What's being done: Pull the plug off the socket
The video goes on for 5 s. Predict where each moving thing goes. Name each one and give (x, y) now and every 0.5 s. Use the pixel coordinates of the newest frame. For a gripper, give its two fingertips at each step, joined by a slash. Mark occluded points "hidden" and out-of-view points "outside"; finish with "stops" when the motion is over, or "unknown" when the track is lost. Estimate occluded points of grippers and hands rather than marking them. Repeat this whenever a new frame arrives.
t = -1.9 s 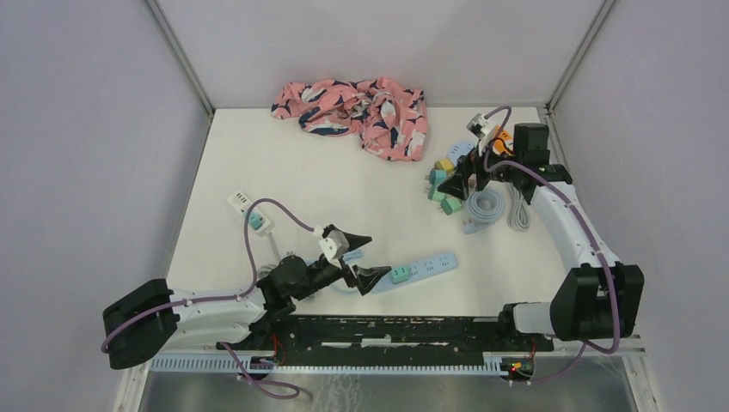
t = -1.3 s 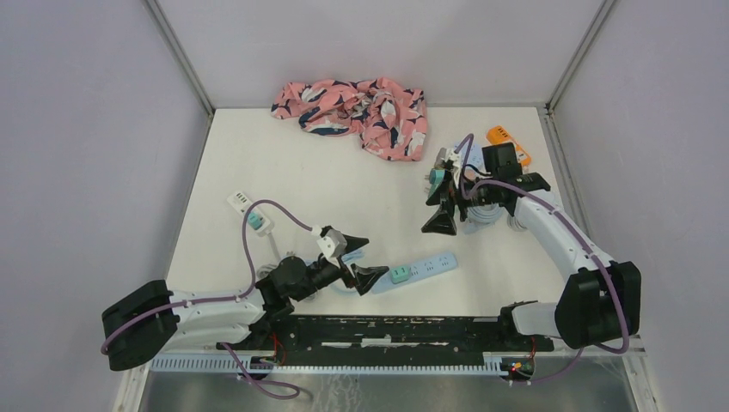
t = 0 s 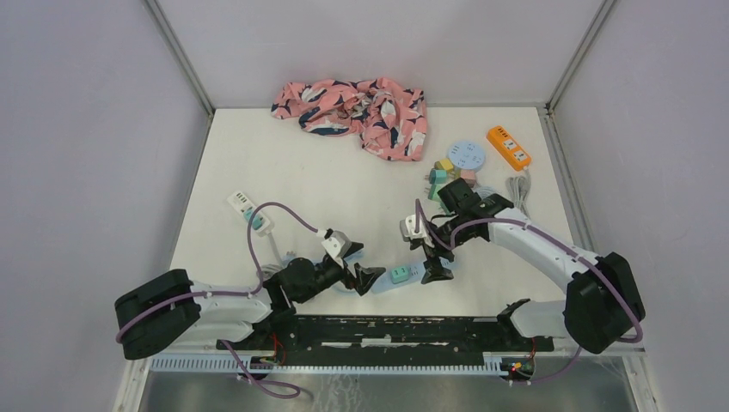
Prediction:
light blue power strip: (416, 272) (416, 272) (416, 272) (428, 267) (433, 266) stops
green plug: (400, 274) (400, 274) (400, 274) (412, 269) (417, 267) stops
robot's left gripper: (364, 245)/(384, 267) (363, 247)/(383, 269) (367, 254)/(385, 277) (374, 259)/(388, 287) (381, 263)/(393, 294) (388, 261)/(399, 292) (390, 262)/(400, 293) (393, 261)/(402, 292) (400, 265)/(406, 284) stops
robot's right gripper: (421, 281)/(410, 250) (405, 287)/(396, 264) (400, 279)/(396, 270) (414, 271)/(411, 262) stops

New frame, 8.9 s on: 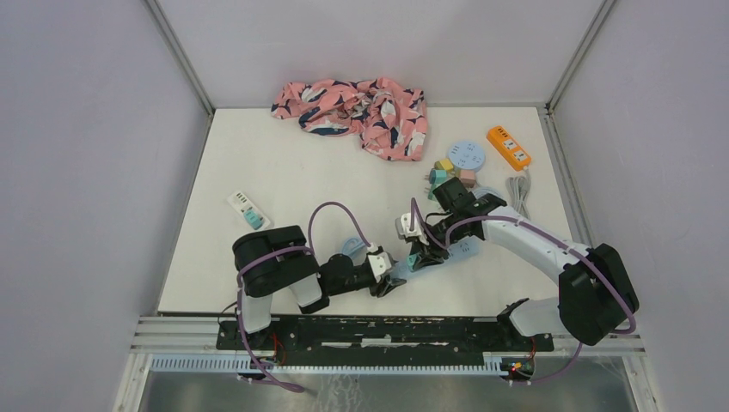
green plug: (417, 262) (417, 262) (418, 262) (416, 263) (413, 264) (411, 265) (411, 266) (409, 266) (410, 263) (408, 264) (421, 243)
robot's right gripper: (412, 267)/(409, 258) (415, 267)/(412, 258) (411, 265)/(409, 256) (411, 273)/(407, 264) (407, 271)/(405, 262) (407, 271)/(404, 262) (406, 272)/(403, 263) (406, 272)/(403, 264) (406, 268)/(404, 260) (402, 273)/(399, 264) (417, 247)/(415, 239)

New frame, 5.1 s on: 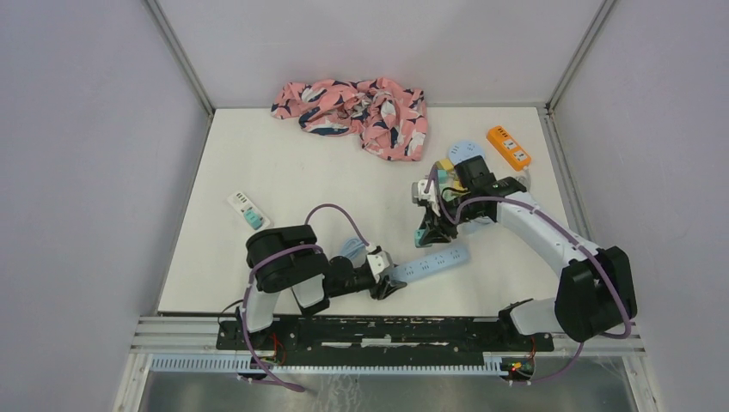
green plug: (423, 237) (434, 216) (445, 195) (442, 190) (433, 191) (424, 192) stops
robot's left gripper: (401, 268)/(407, 283) (399, 258)/(410, 282) (397, 247)/(411, 273) (386, 246)/(402, 270) (381, 246)/(397, 270) (379, 243)/(397, 268) (376, 242)/(395, 266) (374, 242)/(393, 264) (371, 240)/(391, 261) (364, 242)/(385, 261) (356, 240)/(377, 257)
robot's right gripper: (419, 241)/(418, 232) (434, 206)/(437, 200) (442, 187)/(448, 183) (451, 183)/(458, 181) (448, 180)/(463, 176) (439, 184)/(453, 166) (438, 240)/(430, 213) (434, 254)/(427, 224) (428, 265)/(417, 237) (427, 274)/(413, 246) (424, 282)/(408, 255)

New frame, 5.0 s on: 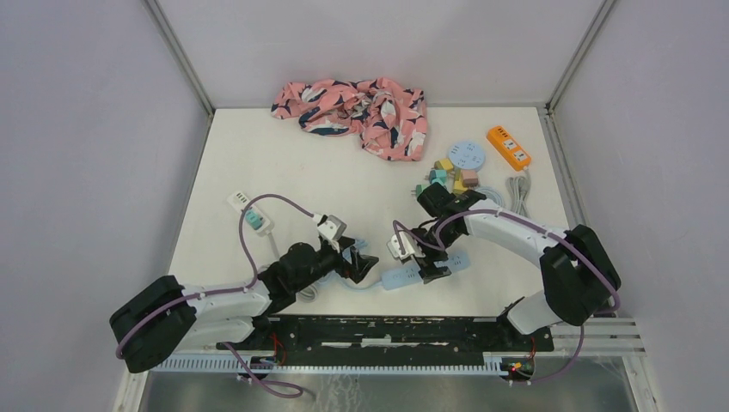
light blue power strip: (426, 271) (426, 271) (425, 268) (423, 262) (416, 238) (405, 204) (400, 189) stops
white power strip: (249, 213) (249, 213) (249, 213) (249, 213) (249, 213) (249, 213) (250, 213) (250, 213) (251, 213) (263, 218) (280, 224)
robot's left gripper: (355, 240)/(377, 257) (354, 238)/(375, 254) (350, 236)/(373, 252) (342, 235)/(366, 250) (332, 232)/(357, 246) (328, 236)/(354, 248) (313, 221)/(340, 223) (276, 230)/(294, 214) (262, 252)/(277, 237) (271, 250)/(276, 245) (308, 253)/(310, 251)
robot's right gripper: (424, 282)/(408, 256) (422, 284)/(406, 259) (417, 283)/(402, 259) (411, 279)/(405, 265) (402, 227)/(408, 214) (381, 177)/(394, 170) (384, 174)/(405, 161) (399, 206)/(408, 186) stops

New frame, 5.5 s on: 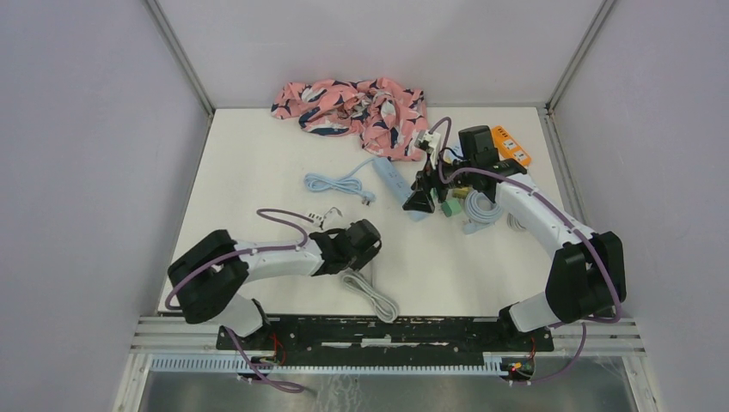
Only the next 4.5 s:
white power strip: (334, 225) (349, 222) (362, 220) (362, 220) (362, 220) (362, 220) (369, 228) (400, 252) stops
teal plug: hidden hidden hidden (374, 224) (374, 224) (374, 224) (382, 228) (416, 244) stops
robot's left gripper: (369, 256)/(376, 249) (391, 250)/(405, 243) (394, 242)/(412, 247) (372, 222)/(395, 238) (331, 228)/(359, 238) (314, 236)/(342, 241) (314, 238)/(342, 244) (341, 240)/(362, 260) (364, 251)/(379, 277) (381, 247)/(393, 271)
robot's right gripper: (404, 206)/(412, 187) (411, 201)/(420, 184) (411, 202)/(419, 184) (410, 204)/(416, 186) (388, 226)/(396, 203) (372, 226)/(384, 209) (375, 227)/(378, 220) (418, 246)/(415, 239) (418, 250)/(413, 243) (417, 252)/(412, 245)

